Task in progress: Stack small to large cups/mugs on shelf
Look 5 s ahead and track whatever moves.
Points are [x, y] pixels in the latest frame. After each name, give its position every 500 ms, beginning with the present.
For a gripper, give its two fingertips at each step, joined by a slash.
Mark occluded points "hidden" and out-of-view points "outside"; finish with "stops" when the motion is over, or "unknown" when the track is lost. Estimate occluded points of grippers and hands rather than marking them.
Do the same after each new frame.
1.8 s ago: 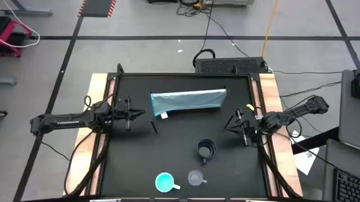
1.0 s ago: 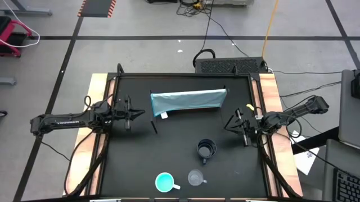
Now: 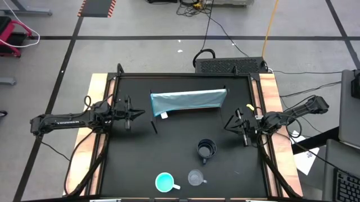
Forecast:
right gripper: [225, 128]/[225, 129] [225, 128]/[225, 129] [225, 128]/[225, 129] [225, 128]/[225, 129] [225, 128]/[225, 129] [225, 128]/[225, 129] [225, 128]/[225, 129] [225, 128]/[225, 129] [225, 129]/[225, 131] [223, 137]/[224, 138] [218, 141]/[220, 145]

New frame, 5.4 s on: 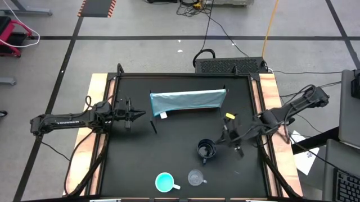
right gripper: [214, 144]/[217, 150] [203, 150]/[209, 158] [204, 150]/[209, 159] [204, 151]/[210, 160] [204, 153]/[208, 162] [202, 154]/[206, 163] [201, 151]/[205, 159] [202, 151]/[208, 161] [204, 151]/[210, 163] [206, 154]/[213, 168] [207, 155]/[212, 170]

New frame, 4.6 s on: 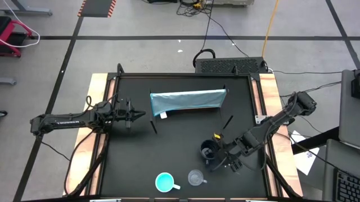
dark blue mug: [210, 151] [210, 151] [209, 151] [208, 150] [205, 145] [202, 139] [194, 132] [183, 128] [175, 124] stops
right gripper: [207, 155]/[214, 169] [207, 155]/[211, 171] [207, 155]/[210, 172] [206, 153]/[210, 176] [204, 149]/[208, 172] [200, 143]/[205, 166] [191, 134]/[195, 153] [180, 129]/[182, 145] [171, 123]/[173, 138] [168, 121]/[171, 136] [168, 122]/[170, 136]

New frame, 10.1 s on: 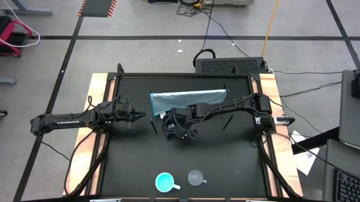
right gripper: [165, 124]/[169, 136] [165, 124]/[169, 136] [166, 122]/[170, 135] [173, 124]/[178, 136] [181, 126]/[186, 138] [188, 128]/[194, 140] [195, 131]/[199, 139] [204, 126]/[209, 134] [211, 124]/[215, 131] [220, 121]/[223, 129] [225, 122]/[228, 130]

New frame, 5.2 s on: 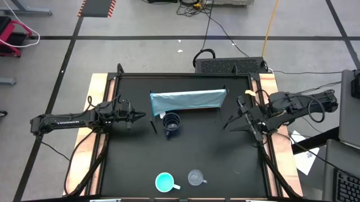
left gripper: [146, 114]/[146, 115] [146, 114]/[146, 115] [146, 114]/[146, 115] [146, 114]/[146, 115] [146, 114]/[146, 115] [146, 114]/[146, 115] [146, 114]/[146, 115] [146, 114]/[146, 115] [145, 118]/[145, 119] [143, 125]/[143, 126] [137, 132]/[136, 133]
right gripper: [226, 123]/[229, 131] [226, 127]/[229, 135] [226, 130]/[230, 138] [228, 133]/[232, 140] [229, 135]/[233, 140] [231, 136]/[233, 141] [233, 140]/[235, 142] stops

